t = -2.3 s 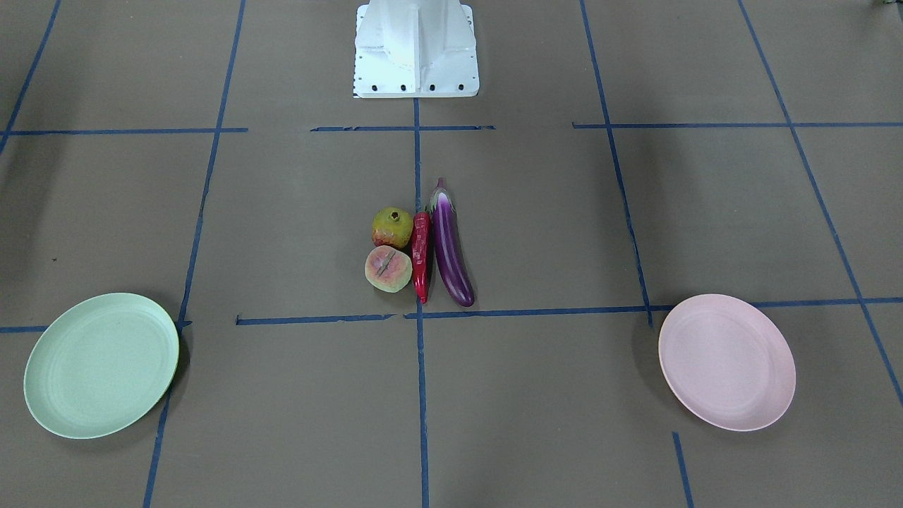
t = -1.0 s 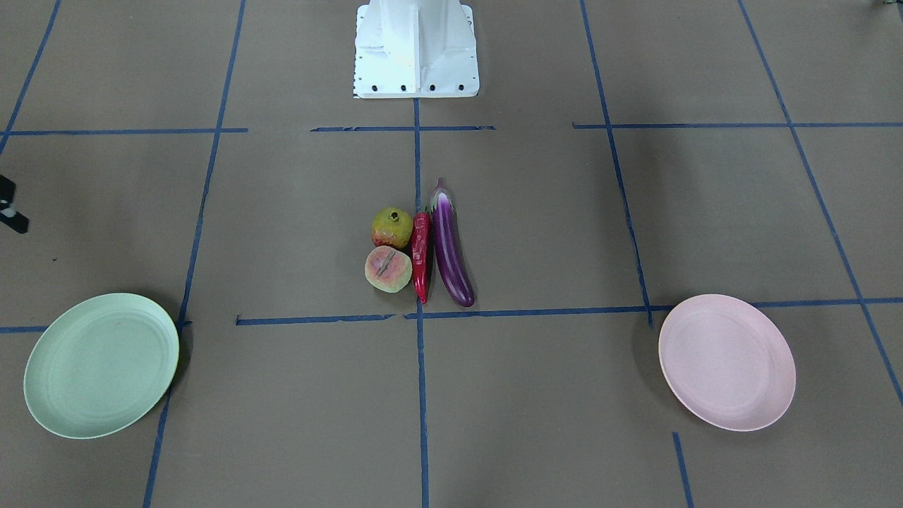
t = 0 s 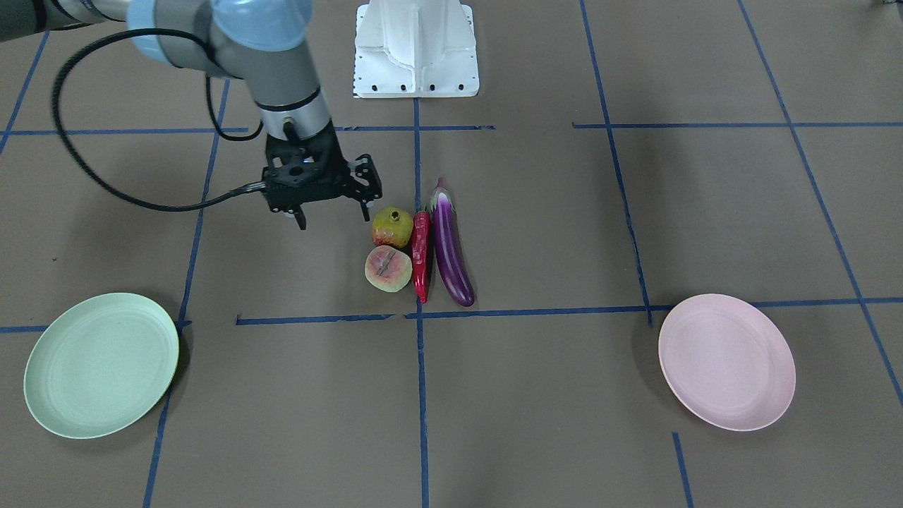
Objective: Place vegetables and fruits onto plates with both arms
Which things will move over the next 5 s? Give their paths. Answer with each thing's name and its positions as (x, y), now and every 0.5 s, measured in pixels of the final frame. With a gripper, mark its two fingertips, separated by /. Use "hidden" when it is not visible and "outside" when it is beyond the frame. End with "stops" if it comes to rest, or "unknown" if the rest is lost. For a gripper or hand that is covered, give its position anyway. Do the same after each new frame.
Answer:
red-green pomegranate: (392, 227) (392, 227) (392, 227) (391, 226) (391, 226) (280, 263) (153, 306) (79, 333) (81, 332) (82, 320) (82, 320)
robot's right gripper: (362, 220)/(304, 228) (419, 225)/(365, 227) (419, 230)/(369, 231) (415, 230)/(368, 231) (413, 224)/(372, 225) (333, 259)/(283, 264) (145, 312)/(89, 327) (91, 326)/(40, 341) (98, 325)/(36, 344) (186, 319)/(120, 337) (363, 280)/(305, 288)

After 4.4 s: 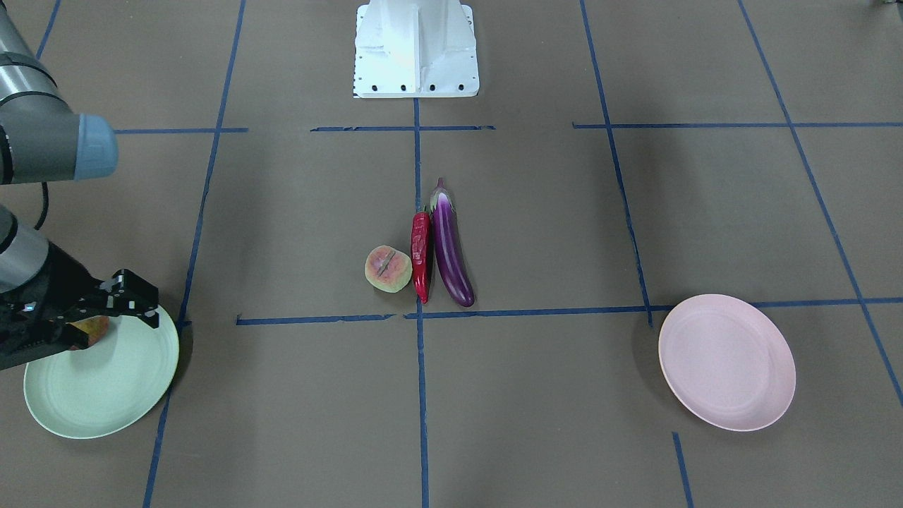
pink-green peach: (388, 268) (388, 268) (388, 268) (388, 270) (388, 277) (331, 297) (236, 326) (142, 354) (133, 329) (137, 324) (140, 328)
robot's right gripper: (154, 322)/(88, 342) (335, 290)/(276, 299) (405, 261)/(351, 266) (408, 260)/(357, 263) (410, 262)/(367, 265) (361, 303)/(314, 307) (187, 352)/(132, 365) (143, 342)/(89, 357) (129, 342)/(61, 359) outside outside

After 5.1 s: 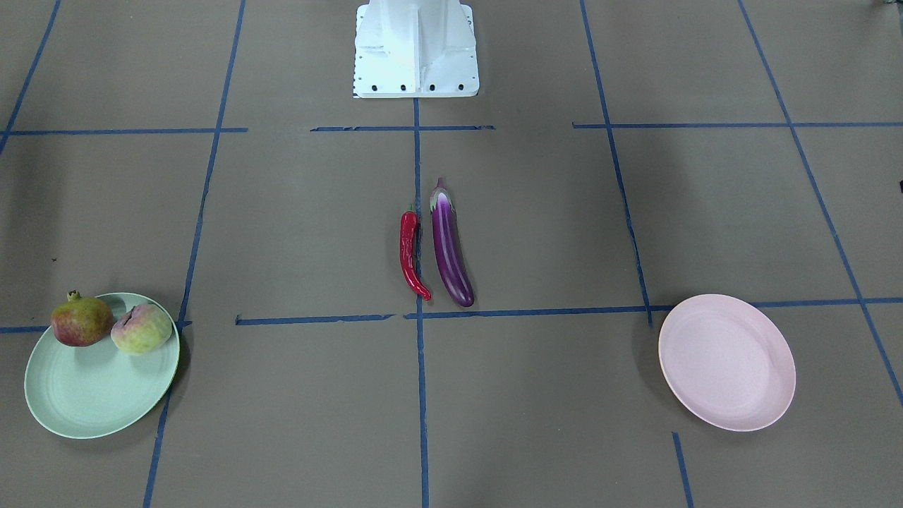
purple eggplant: (449, 247) (449, 247) (449, 247) (449, 247) (451, 244) (455, 244) (485, 258) (581, 304) (645, 330) (709, 356) (731, 365)
robot's left gripper: outside/(899, 191) (736, 232)/(682, 225) (577, 238)/(525, 239) (499, 248)/(450, 254) (486, 251)/(438, 258) (477, 249)/(437, 256) (477, 262)/(458, 266) (612, 323)/(590, 325) (755, 373)/(734, 372) (771, 367)/(734, 364) (733, 339)/(679, 338)

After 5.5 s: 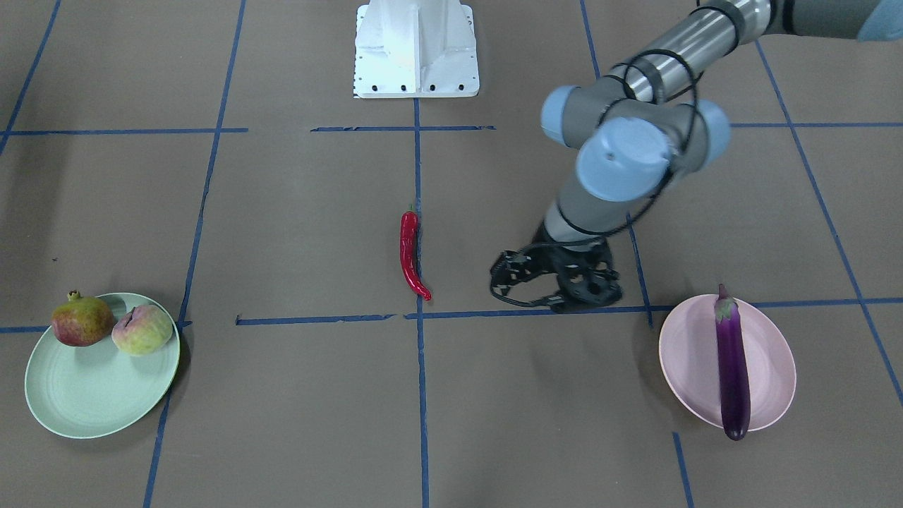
red chili pepper: (411, 255) (411, 255) (425, 266) (440, 278) (500, 311) (615, 343) (702, 367) stops
robot's left gripper: (555, 284)/(503, 292) (440, 230)/(391, 235) (431, 226)/(386, 230) (418, 240)/(405, 241) (504, 294)/(491, 296) (684, 345)/(668, 344) (747, 344)/(704, 338) (787, 340)/(727, 328) outside/(859, 297) outside outside

